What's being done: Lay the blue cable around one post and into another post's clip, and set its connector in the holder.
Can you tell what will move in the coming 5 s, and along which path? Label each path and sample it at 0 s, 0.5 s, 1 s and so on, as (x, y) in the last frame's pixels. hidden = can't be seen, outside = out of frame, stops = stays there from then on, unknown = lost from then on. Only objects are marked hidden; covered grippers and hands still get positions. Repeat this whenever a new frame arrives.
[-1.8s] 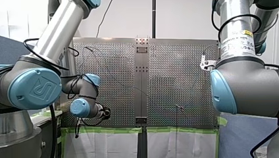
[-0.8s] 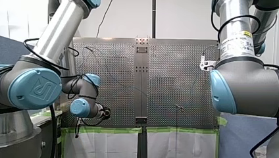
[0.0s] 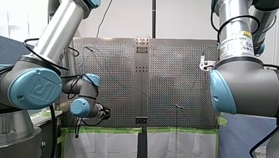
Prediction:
robot's right gripper: (207, 67) (207, 66) (207, 67) (208, 67) (209, 67) (211, 67) (213, 67) (215, 67) (219, 67) (222, 63) (211, 59)

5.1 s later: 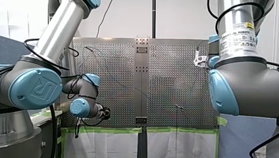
robot's left gripper: (109, 115) (109, 114) (112, 106) (115, 102) (112, 95) (108, 97) (98, 100) (102, 97) (106, 98) stops
robot's right gripper: (209, 61) (200, 73) (192, 78) (180, 85) (169, 90) (159, 104) (161, 100) (156, 96) (153, 96) stops

